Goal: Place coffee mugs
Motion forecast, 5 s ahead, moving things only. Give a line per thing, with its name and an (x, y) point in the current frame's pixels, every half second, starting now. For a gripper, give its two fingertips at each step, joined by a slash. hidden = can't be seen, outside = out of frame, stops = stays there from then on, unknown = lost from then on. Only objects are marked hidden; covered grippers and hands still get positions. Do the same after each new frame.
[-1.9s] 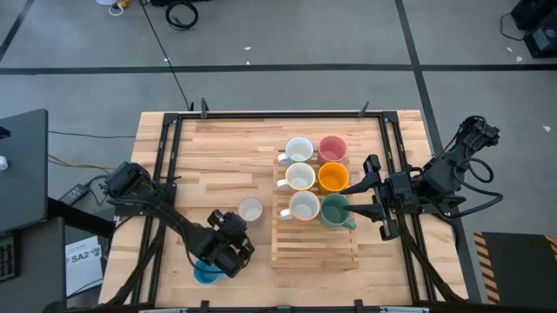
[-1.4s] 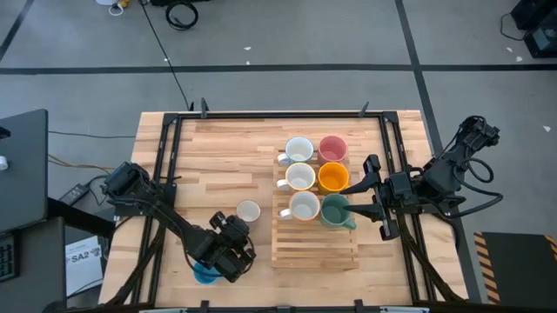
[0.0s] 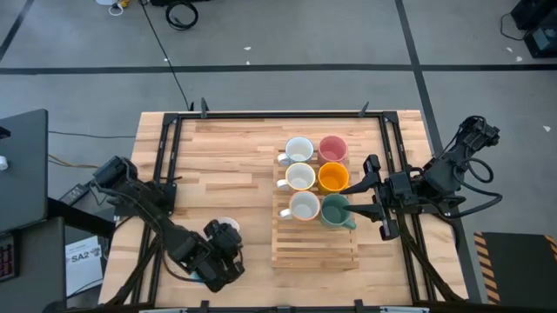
white mug with pink rim: (228, 231) (248, 250) (265, 259) (275, 254) (278, 250) (278, 250) (280, 251) (282, 251) (283, 249) (288, 245) (297, 240)
robot's left gripper: (241, 245)/(242, 246) (255, 269)/(255, 271) (263, 294)/(262, 296) (271, 286)/(270, 288) (274, 281)/(273, 283) (274, 280)/(273, 283) (274, 280)/(273, 283) (275, 278)/(273, 282) (275, 277)/(273, 282) (275, 269)/(271, 279) (268, 267)/(264, 277)
robot's right gripper: (342, 208)/(339, 195) (342, 208)/(339, 196) (339, 221)/(335, 208) (314, 256)/(310, 243) (298, 271)/(292, 260) (286, 266)/(280, 256) (288, 265)/(285, 260) (289, 266)/(288, 265) (290, 265)/(289, 265) (297, 262)/(296, 261) (302, 257)/(302, 256)

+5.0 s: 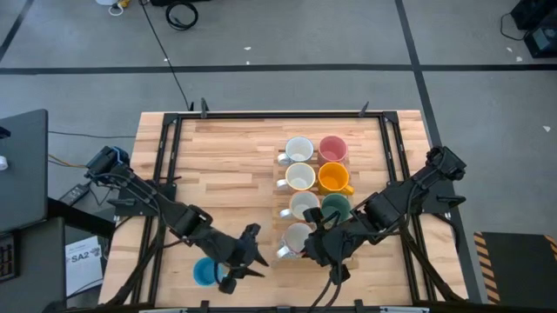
robot's right gripper: (302, 257)/(302, 256) (308, 254)/(307, 253) (309, 252)/(309, 251) (305, 254)/(305, 253) (306, 255)/(306, 254) (310, 255)/(309, 254) (309, 255)/(309, 253) (307, 253)/(306, 250) (306, 256)/(305, 251) (310, 264)/(306, 253) (310, 265)/(306, 252)

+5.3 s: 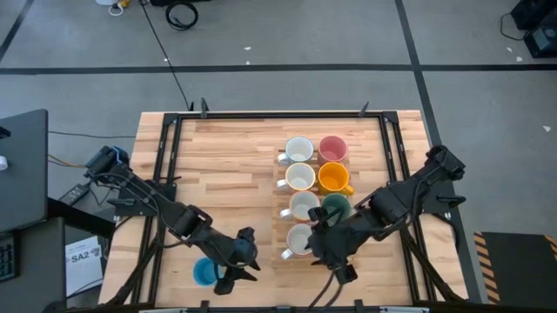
blue mug: (209, 271) (209, 271) (209, 271) (209, 271) (209, 271) (209, 275) (220, 278) (230, 259) (241, 224) (246, 211) (247, 209)
robot's left gripper: (260, 271)/(257, 281) (216, 267)/(217, 276) (194, 262)/(197, 270) (195, 259)/(199, 267) (197, 260)/(201, 266) (199, 263)/(200, 264) (208, 272)/(209, 274) (219, 252)/(219, 253) (230, 215)/(231, 215) (235, 203)/(235, 204) (236, 202)/(237, 203)
robot's right gripper: (312, 265)/(307, 252) (327, 273)/(321, 259) (340, 290)/(335, 275) (343, 303)/(338, 288) (343, 303)/(338, 288) (340, 302)/(335, 286) (324, 295)/(321, 280) (291, 266)/(290, 250) (270, 229)/(271, 214) (263, 217)/(264, 203) (256, 215)/(257, 202)

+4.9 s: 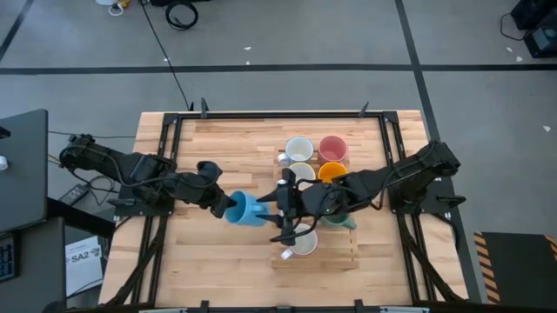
blue mug: (246, 210) (247, 208) (248, 207) (248, 208) (249, 209) (255, 208) (259, 205) (269, 202) (312, 229) (327, 252) (336, 270)
robot's right gripper: (256, 216)/(257, 202) (255, 209)/(256, 202) (255, 206)/(255, 203) (255, 207)/(255, 204) (256, 209)/(256, 206) (263, 210)/(263, 207) (266, 204)/(266, 201) (279, 199)/(279, 196) (330, 227)/(330, 224) (359, 271)/(359, 267) (355, 282)/(356, 279)

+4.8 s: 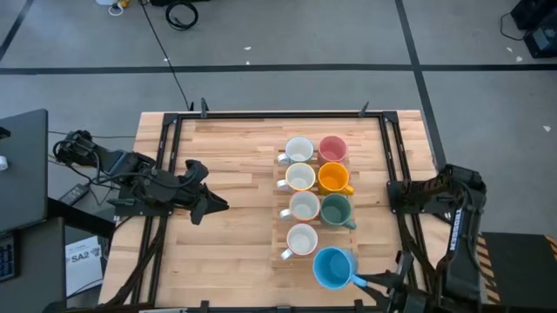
blue mug: (336, 268) (336, 265) (337, 256) (336, 252) (336, 250) (335, 248) (335, 247) (334, 247) (333, 246) (333, 246) (331, 241)
robot's right gripper: (356, 280)/(357, 276) (357, 278)/(357, 275) (357, 265)/(358, 261) (353, 259)/(353, 256) (350, 257)/(351, 254) (349, 257)/(350, 254) (346, 255)/(347, 252) (342, 251)/(343, 248) (342, 254)/(344, 251) (341, 253)/(342, 250) (342, 252)/(344, 246)

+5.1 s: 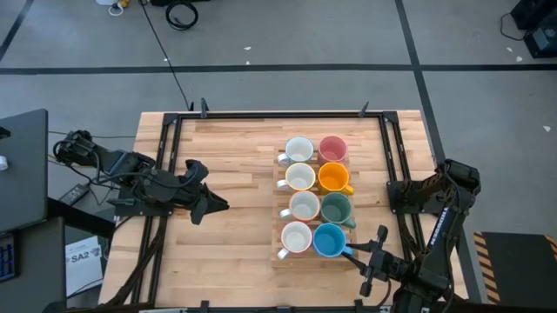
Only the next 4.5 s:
robot's left gripper: (228, 204)/(229, 207) (228, 204)/(230, 207) (228, 204)/(229, 207) (229, 203)/(229, 208) (235, 185)/(234, 193) (216, 168)/(215, 176) (214, 173)/(213, 180) (220, 177)/(219, 184) stops
robot's right gripper: (342, 252)/(345, 245) (342, 255)/(346, 244) (345, 265)/(347, 254) (346, 267)/(347, 254) (350, 202)/(352, 192) (362, 179)/(362, 173) (369, 174)/(368, 168) (365, 186)/(363, 180) (361, 188)/(360, 183) (355, 175)/(355, 170)

